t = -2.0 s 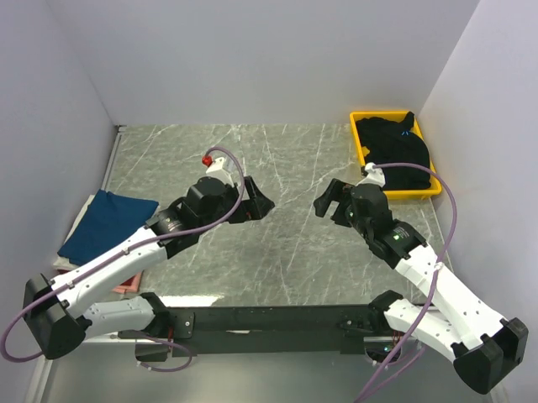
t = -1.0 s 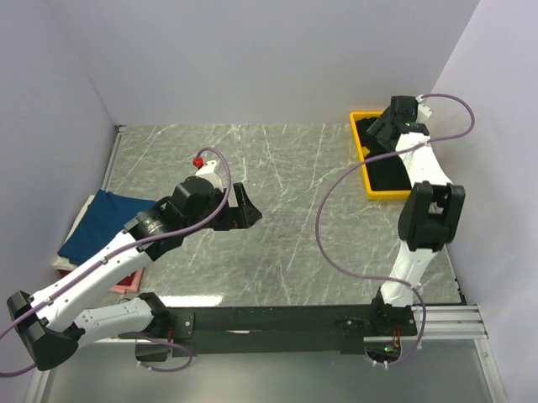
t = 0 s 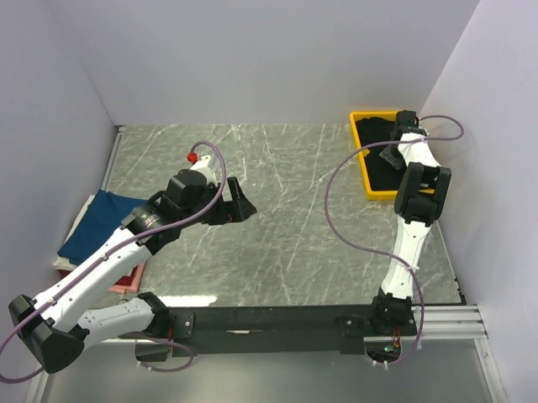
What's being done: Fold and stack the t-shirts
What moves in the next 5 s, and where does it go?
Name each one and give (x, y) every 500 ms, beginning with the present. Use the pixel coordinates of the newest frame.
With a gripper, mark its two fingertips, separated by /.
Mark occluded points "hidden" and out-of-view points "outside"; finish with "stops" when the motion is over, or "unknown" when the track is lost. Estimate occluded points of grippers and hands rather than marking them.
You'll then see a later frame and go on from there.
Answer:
black t-shirt with blue star print: (393, 153) (393, 153) (392, 152) (390, 138) (350, 121) (311, 204) (314, 215) (314, 215) (314, 215) (298, 201) (266, 201)
robot's left gripper: (229, 211)/(255, 209) (230, 211)/(256, 209) (232, 210)/(257, 208) (234, 209)/(259, 208) (230, 205)/(255, 203) (222, 226)/(246, 220) (240, 242)/(259, 235) (265, 220)/(281, 214) (264, 216)/(264, 216) (224, 148)/(224, 148) (198, 171)/(215, 158)
robot's right gripper: (386, 164)/(392, 169) (387, 166)/(387, 166) (393, 150)/(393, 150) (395, 98)/(395, 98) (381, 52)/(381, 52) (312, 216)/(312, 216) (325, 253)/(325, 253) (334, 250)/(334, 250) (337, 249)/(337, 249) (322, 229)/(322, 229) (276, 213)/(288, 214)

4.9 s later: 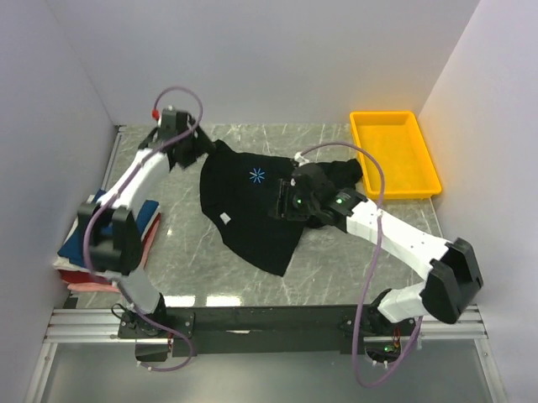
black t-shirt with blue star print: (266, 201) (266, 201) (266, 201) (264, 197) (263, 192) (262, 191) (259, 189) (280, 183) (254, 161) (247, 139) (263, 186)
robot's left gripper: (197, 159)/(214, 146) (252, 237)/(271, 234) (272, 256)/(292, 259) (255, 257)/(255, 257) (206, 222)/(206, 222) (197, 212)/(197, 212) (188, 197)/(188, 197) (159, 173)/(159, 173) (155, 105)/(155, 105) (152, 117)/(153, 115) (177, 206)/(191, 190)
robot's right gripper: (270, 212)/(282, 213) (322, 217)/(334, 222) (335, 207)/(346, 214) (337, 204)/(348, 212) (336, 206)/(346, 214) (335, 194)/(345, 202) (347, 188)/(347, 188) (384, 148)/(384, 148) (367, 118)/(367, 118) (372, 113)/(373, 113) (333, 188)/(346, 195)

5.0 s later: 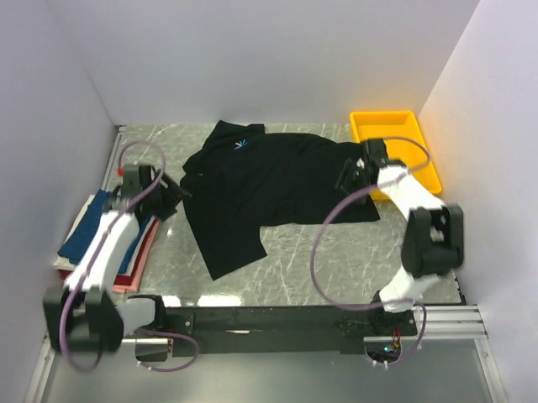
black t-shirt with blue star print: (265, 190) (265, 190) (265, 190) (260, 192) (247, 196) (247, 196) (247, 196) (240, 179) (233, 177) (236, 172) (240, 126)
robot's left gripper: (177, 209)/(190, 194) (194, 254)/(206, 240) (200, 250)/(208, 242) (188, 237)/(188, 237) (170, 235)/(170, 235) (173, 233)/(173, 233) (176, 231)/(176, 231) (156, 175)/(156, 175) (86, 118)/(86, 118) (117, 52)/(117, 52) (140, 8)/(140, 8)
robot's right gripper: (334, 192)/(346, 199) (343, 206)/(355, 213) (343, 203)/(355, 210) (344, 204)/(356, 211) (348, 225)/(360, 233) (346, 243)/(358, 252) (345, 236)/(345, 236) (353, 187)/(353, 187) (397, 135)/(397, 135) (390, 86)/(390, 86) (385, 45)/(385, 45)

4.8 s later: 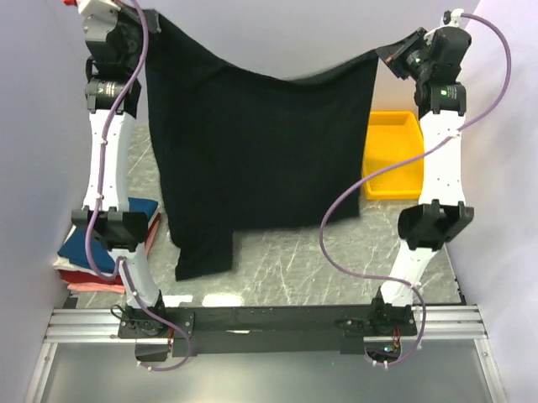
black t-shirt with blue star print: (250, 149) (219, 78) (239, 167) (240, 190) (251, 191) (256, 197) (256, 193) (256, 186) (256, 180) stops
robot's left gripper: (152, 9)/(152, 9) (120, 11)/(120, 11) (163, 183)/(163, 183) (166, 233)/(166, 233) (167, 237)/(167, 237) (179, 242)/(179, 242) (183, 222)/(183, 222) (179, 204)/(179, 204) (175, 197)/(175, 197) (179, 192)/(179, 192) (173, 198)/(182, 182)
robot's right gripper: (378, 49)/(378, 49) (388, 66)/(388, 66) (354, 189)/(354, 189) (355, 231)/(355, 231) (371, 231)/(371, 231) (380, 233)/(380, 233) (370, 210)/(370, 210) (369, 195)/(369, 195) (366, 192)/(366, 192) (366, 192)/(366, 192) (359, 178)/(364, 185)

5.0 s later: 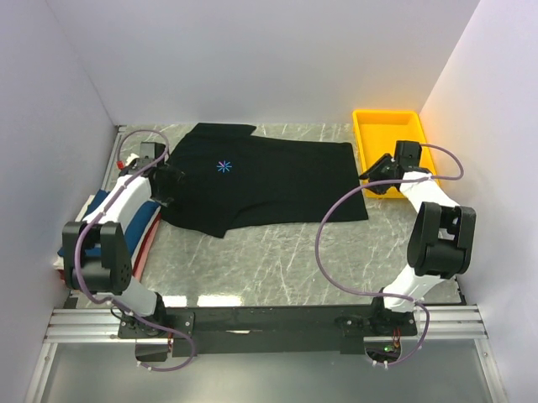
robot's left gripper: (172, 198)/(182, 182) (175, 225)/(186, 209) (178, 226)/(186, 213) (182, 208)/(182, 208) (187, 187)/(187, 187) (197, 176)/(197, 176) (204, 169)/(204, 169) (203, 172)/(214, 159) (180, 178)/(193, 158) (175, 215)/(185, 200) (169, 215)/(171, 212)
robot's right gripper: (359, 178)/(364, 185) (324, 190)/(331, 195) (258, 212)/(266, 213) (232, 227)/(240, 226) (229, 226)/(237, 225) (243, 219)/(252, 219) (238, 203)/(247, 203) (219, 196)/(227, 194) (206, 207)/(215, 203) (212, 203)/(213, 202) (223, 191)/(223, 191)

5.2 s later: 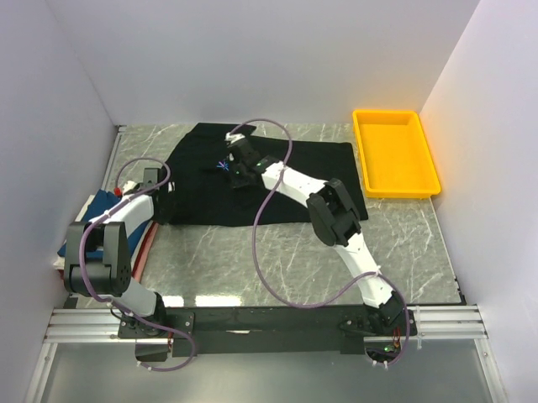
robot's left gripper: (168, 217)/(168, 216) (165, 220)/(165, 219) (162, 201)/(166, 195) (175, 204)/(181, 195) (175, 209)/(179, 204) (174, 210)/(174, 210) (169, 214)/(170, 213) (182, 205)/(191, 197) (195, 197)/(200, 193) (198, 183)/(198, 183) (199, 183)/(200, 182)
robot's right gripper: (233, 183)/(233, 183) (246, 173)/(251, 173) (255, 177)/(265, 177) (275, 210)/(284, 211) (276, 212)/(285, 214) stops

